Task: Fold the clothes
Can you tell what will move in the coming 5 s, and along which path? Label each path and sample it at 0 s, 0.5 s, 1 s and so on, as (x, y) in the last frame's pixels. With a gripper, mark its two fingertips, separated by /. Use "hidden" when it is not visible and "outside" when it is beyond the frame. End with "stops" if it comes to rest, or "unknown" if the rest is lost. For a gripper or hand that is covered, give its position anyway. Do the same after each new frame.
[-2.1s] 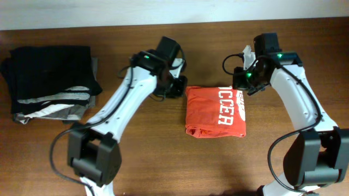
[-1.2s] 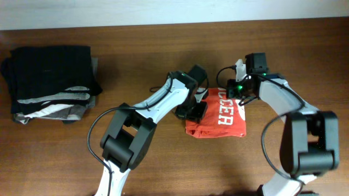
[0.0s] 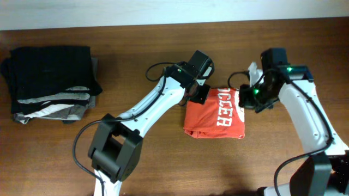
robot's left gripper: (200, 94)/(200, 94) (200, 96)/(200, 96) (195, 85)/(196, 85) (179, 89)/(198, 94) (190, 105)/(207, 109) (190, 109)/(207, 113) (185, 102)/(204, 108) (182, 107)/(202, 111) (178, 106)/(202, 108) (188, 123)/(213, 116) (185, 134)/(206, 120)
robot's right gripper: (240, 106)/(240, 106) (233, 125)/(233, 125) (233, 123)/(234, 124) (241, 96)/(263, 102) (262, 95)/(287, 107) stops

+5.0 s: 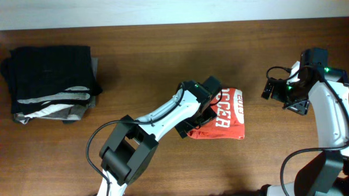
folded red soccer shirt: (214, 113) (214, 113) (214, 113) (214, 113) (214, 114) (213, 112) (211, 108) (210, 109) (210, 109) (210, 110) (207, 105)
robot's left gripper: (185, 134)/(206, 120) (188, 137)/(206, 123) (192, 134)/(203, 126) (189, 133)/(200, 126) (194, 130)/(199, 127) (193, 123)/(195, 122) (169, 107)/(188, 105) (170, 102)/(194, 100) (174, 107)/(193, 105) (185, 106)/(186, 106) (187, 89)/(189, 89)

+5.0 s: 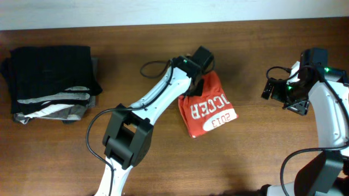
folded red soccer shirt: (207, 105) (188, 84) (151, 57) (107, 49) (79, 49) (57, 50) (46, 56) (41, 66) (38, 75) stops
robot's left gripper: (187, 89)/(189, 89) (181, 70)/(182, 70) (143, 39)/(145, 39) (93, 32)/(95, 32) (58, 41)/(60, 40) (39, 25)/(41, 24) (33, 53)/(35, 52) (19, 75)/(21, 74) (5, 88)/(26, 67) (28, 63)/(28, 63) (32, 87)/(32, 87)

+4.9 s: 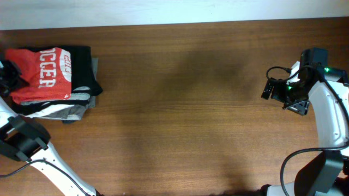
robot's left gripper: (30, 84)/(30, 84) (31, 75)/(31, 75) (63, 40)/(70, 36) (80, 38)/(105, 29) stops
robot's right gripper: (262, 96)/(287, 107) (262, 96)/(287, 107) (262, 96)/(287, 107) (262, 96)/(287, 107) (262, 96)/(287, 107) (258, 89)/(287, 96) (269, 132)/(306, 126) (270, 162)/(305, 151) (248, 117)/(279, 108) (242, 115)/(269, 111) (237, 120)/(263, 117)

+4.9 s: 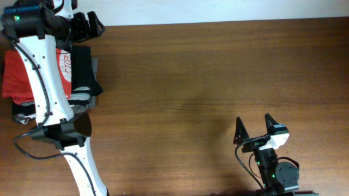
robot's left gripper: (79, 39)/(105, 29) (79, 39)/(105, 29) (79, 38)/(104, 29) (38, 29)/(80, 25) (47, 113)/(90, 112) (67, 109)/(103, 108) (81, 113)/(113, 114) (87, 121)/(116, 121) (84, 127)/(113, 123) stops

